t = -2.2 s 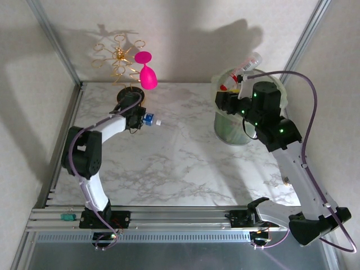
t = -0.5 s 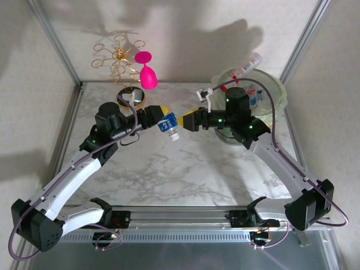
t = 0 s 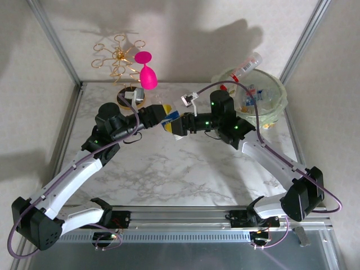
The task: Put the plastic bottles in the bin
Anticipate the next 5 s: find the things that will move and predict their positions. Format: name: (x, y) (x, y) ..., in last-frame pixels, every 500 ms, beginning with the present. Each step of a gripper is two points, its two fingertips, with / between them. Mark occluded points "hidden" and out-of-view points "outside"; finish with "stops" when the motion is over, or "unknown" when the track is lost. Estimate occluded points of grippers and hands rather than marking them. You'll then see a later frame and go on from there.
clear bottle with blue label and white cap: (168, 115) (169, 116) (182, 110) (236, 78) (255, 82) (259, 85) (259, 85) (257, 82) (255, 80) (253, 79) (252, 78)
robot's left gripper: (166, 109)/(170, 108) (167, 110)/(172, 109) (139, 102)/(153, 99) (131, 110)/(148, 104) (135, 118)/(152, 112) stops
robot's right gripper: (165, 128)/(170, 124) (166, 125)/(168, 123) (175, 118)/(181, 116) (226, 86)/(236, 86) (246, 90)/(257, 92) (257, 93)/(268, 96) (251, 86)/(259, 93) (248, 80)/(253, 94) (250, 77)/(255, 94) (262, 66)/(266, 73) (255, 72)/(259, 76)

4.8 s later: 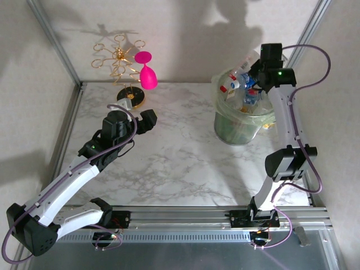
robot's left gripper: (135, 118)/(152, 112) (135, 118)/(152, 112) (135, 117)/(152, 112) (135, 117)/(152, 112) (135, 117)/(152, 112) (135, 117)/(153, 112) (131, 113)/(151, 112) (111, 116)/(134, 120) (127, 122)/(149, 131) (108, 127)/(129, 127) (104, 136)/(124, 133)
robot's right gripper: (256, 72)/(260, 76) (256, 73)/(260, 76) (257, 75)/(261, 78) (255, 75)/(262, 79) (255, 74)/(263, 78) (254, 74)/(264, 79) (241, 95)/(263, 97) (239, 126)/(261, 125) (237, 138)/(258, 139) (242, 137)/(262, 139) (242, 133)/(261, 135)

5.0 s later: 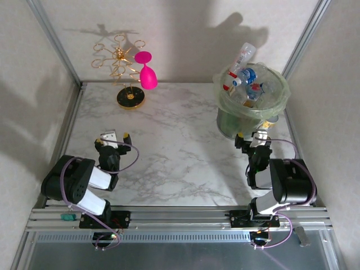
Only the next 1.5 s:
robot's left gripper: (104, 136)/(124, 134) (102, 129)/(121, 125) stops

